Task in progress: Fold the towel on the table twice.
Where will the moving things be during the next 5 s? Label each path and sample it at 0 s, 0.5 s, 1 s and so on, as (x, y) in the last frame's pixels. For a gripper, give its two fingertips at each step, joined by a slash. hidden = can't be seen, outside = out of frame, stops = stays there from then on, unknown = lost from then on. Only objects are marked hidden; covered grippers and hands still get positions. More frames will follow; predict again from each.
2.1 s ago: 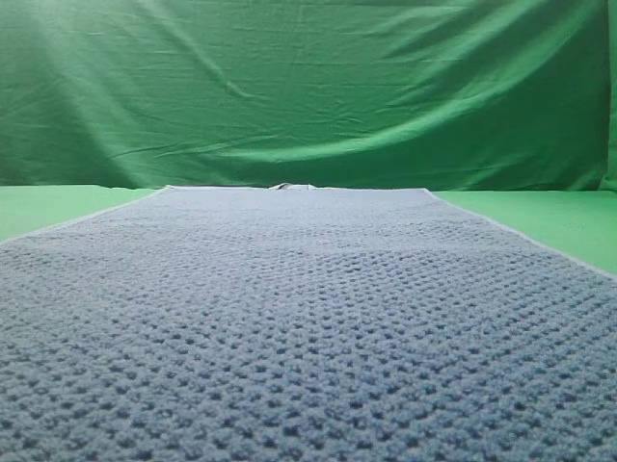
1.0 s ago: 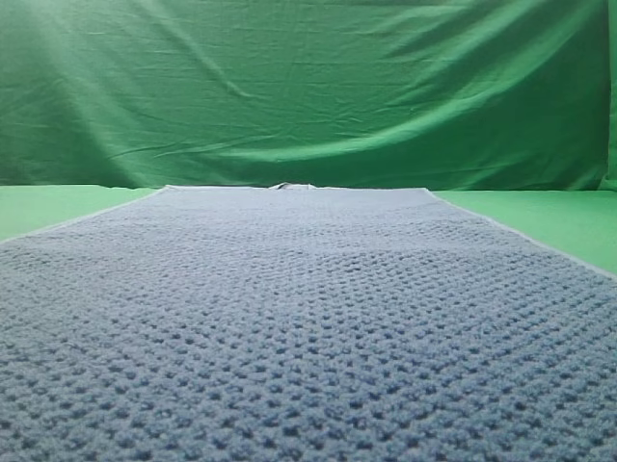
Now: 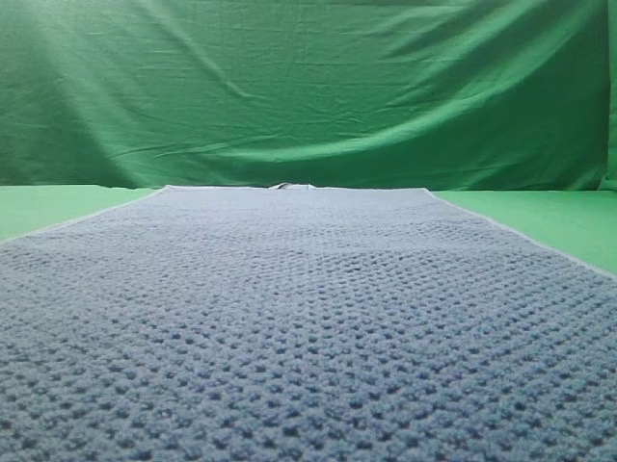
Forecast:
blue knitted towel: (308, 325) (308, 325) (308, 325) (308, 325) (308, 325) (308, 325) (308, 325) (308, 325) (308, 325) (308, 322) (281, 214)
left gripper: outside outside outside outside (16, 119)/(39, 114) (22, 177)/(86, 171) (10, 209)/(106, 207) (19, 230)/(104, 234) (36, 231)/(106, 235) (74, 230)/(91, 232) (75, 227)/(92, 229)
right gripper: outside outside outside outside (538, 113)/(562, 115) (465, 190)/(531, 191) (444, 219)/(537, 220) (444, 230)/(521, 230) (447, 231)/(498, 227) (448, 220)/(465, 217) (444, 210)/(461, 207)

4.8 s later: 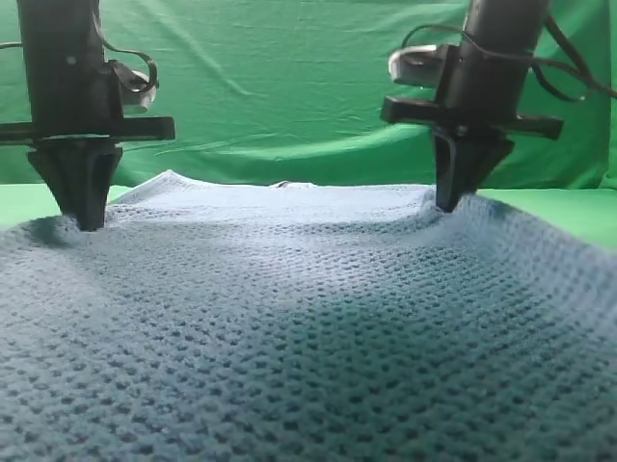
blue knitted towel: (308, 320) (253, 107) (270, 96) (275, 96) (288, 104) (300, 119) (306, 144) (300, 192) (291, 212) (291, 231) (291, 234)
left gripper: (75, 227)/(92, 229) outside outside outside outside outside outside (43, 114)/(58, 110) (56, 139)/(71, 139) (53, 146)/(105, 150) outside
right gripper: (444, 210)/(461, 207) outside outside outside outside outside outside (504, 126)/(523, 125) (462, 155)/(478, 154) (425, 162)/(476, 158) outside

